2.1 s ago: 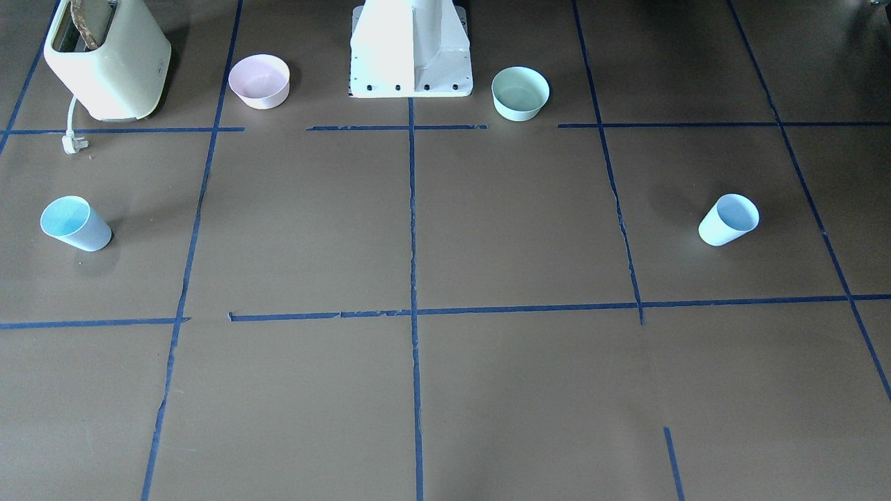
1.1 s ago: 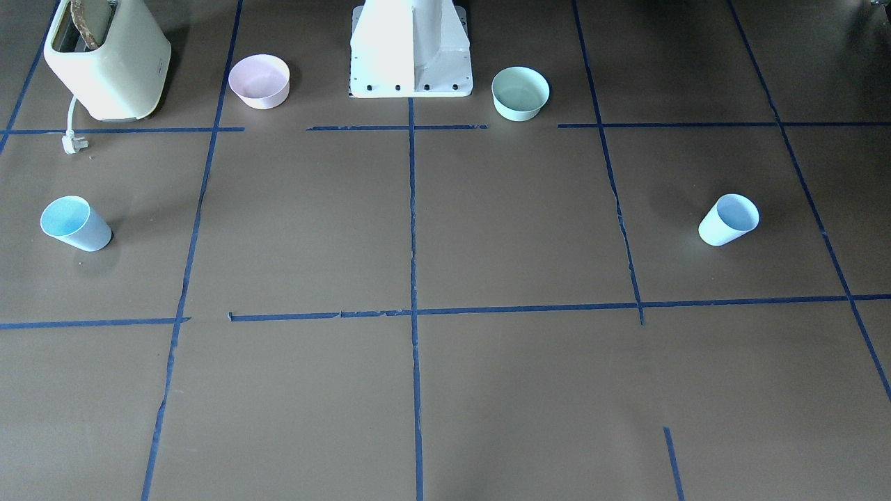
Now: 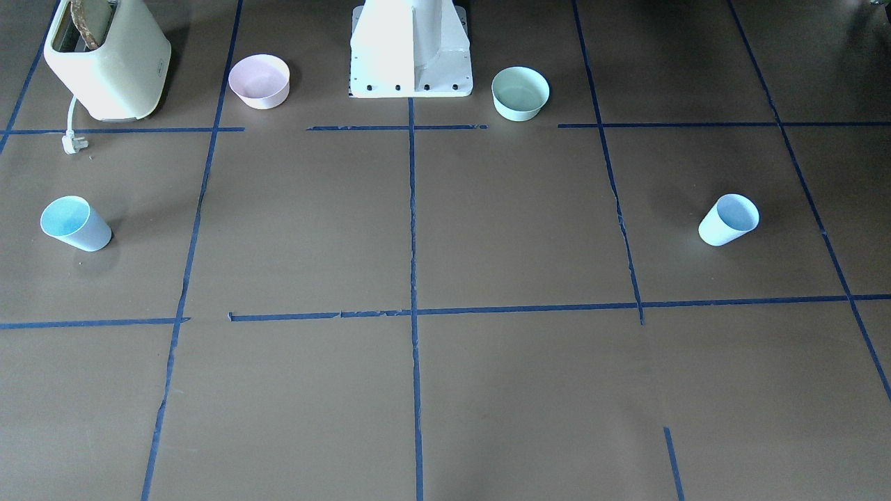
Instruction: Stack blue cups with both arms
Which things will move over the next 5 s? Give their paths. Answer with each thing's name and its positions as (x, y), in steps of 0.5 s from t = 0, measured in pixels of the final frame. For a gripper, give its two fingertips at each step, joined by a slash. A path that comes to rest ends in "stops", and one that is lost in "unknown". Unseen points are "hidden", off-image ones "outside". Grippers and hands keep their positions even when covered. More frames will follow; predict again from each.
pale blue cup: (728, 220) (728, 220) (728, 220) (728, 220) (728, 220) (726, 219) (716, 217) (702, 214) (598, 196) (517, 189) (473, 201)
robot's left gripper: outside outside/(845, 178) (828, 195)/(782, 199) (786, 209)/(744, 214) (772, 209)/(729, 212) (765, 209)/(726, 213) (743, 214)/(734, 215) (723, 212)/(721, 213) (646, 200)/(644, 200) (513, 181)/(511, 182) (443, 198)/(442, 198)

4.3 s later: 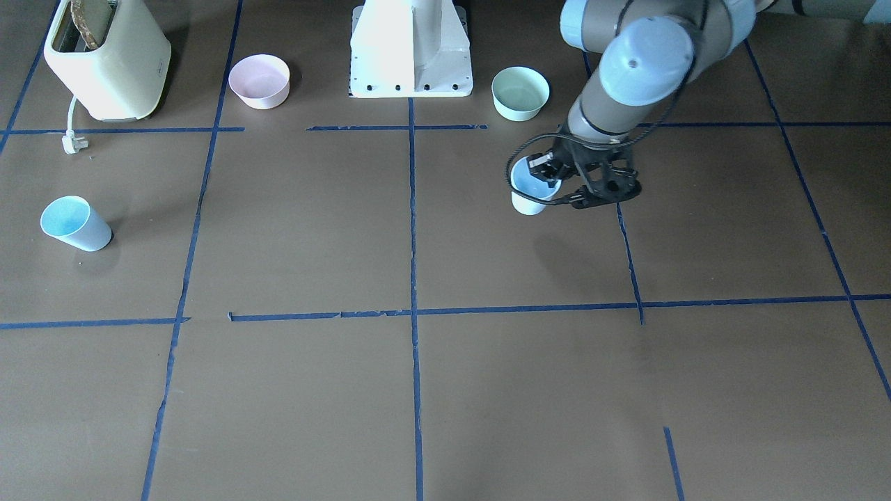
pale blue cup: (533, 185) (490, 197) (446, 208) (413, 217) stops
robot's left gripper: (551, 183)/(549, 183) (462, 191)/(460, 191) (431, 206)/(429, 206) (433, 213)/(430, 213) (444, 209)/(419, 213) (451, 192)/(403, 197) (482, 156)/(431, 160) (525, 138)/(471, 141) (595, 139)/(538, 142) (695, 154)/(635, 156) (782, 165)/(720, 163)
robot's right gripper: outside outside outside outside outside outside (15, 208)/outside (64, 219)/(14, 221) (76, 221)/(31, 223) (65, 223)/(61, 223) (77, 217)/(75, 217)

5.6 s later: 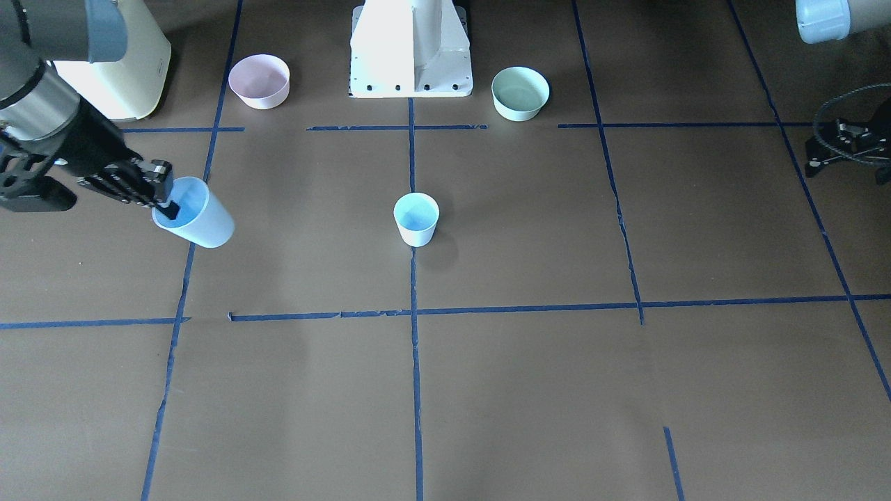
blue cup: (194, 212) (313, 185) (388, 174) (413, 177) (415, 183) (418, 189) (417, 207) (416, 214) stops
robot's left gripper: (873, 181)/(809, 174) outside/(869, 201) outside/(876, 205) outside/(874, 205) outside/(871, 204) outside/(870, 203) outside/(869, 203) outside/(869, 203) outside/(870, 203) outside/(871, 203) outside/(880, 200)
robot's right gripper: (182, 212)/(180, 212) (306, 188)/(305, 188) (374, 167)/(372, 167) (400, 182)/(399, 182) (402, 187)/(401, 187) (399, 188)/(397, 187) (413, 186)/(381, 184) (414, 182)/(360, 179) (343, 170)/(284, 170) (260, 179)/(196, 183) (121, 190)/(52, 199)

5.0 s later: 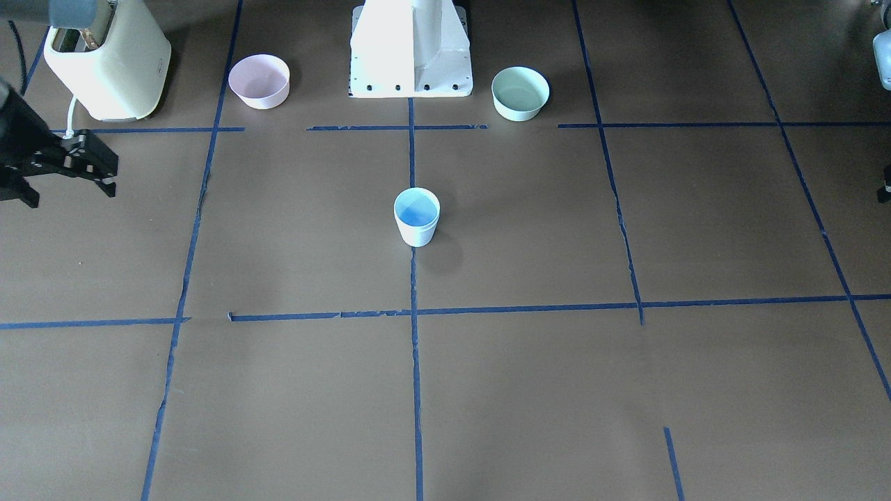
robot's left gripper: outside/(880, 200) outside outside outside stops
robot's right gripper: (119, 190)/(50, 199) outside outside outside outside outside outside outside stops

